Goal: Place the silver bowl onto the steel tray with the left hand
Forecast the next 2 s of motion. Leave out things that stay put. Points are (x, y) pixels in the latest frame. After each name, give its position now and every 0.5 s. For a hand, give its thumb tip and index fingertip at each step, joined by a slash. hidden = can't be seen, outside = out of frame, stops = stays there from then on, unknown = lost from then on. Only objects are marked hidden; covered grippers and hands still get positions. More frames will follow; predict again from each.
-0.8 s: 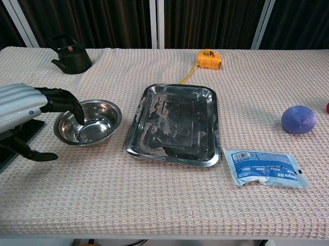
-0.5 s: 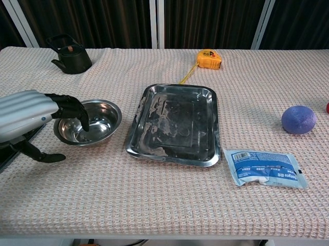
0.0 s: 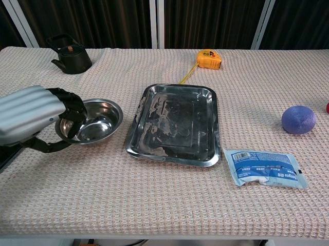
silver bowl: (89, 122) (94, 108) (136, 103) (173, 100) (182, 108)
five-fingered robot hand: (71, 142)/(69, 137) (73, 135)/(75, 126) (114, 125)/(117, 116) (149, 117)/(159, 104) (155, 116)/(191, 88)

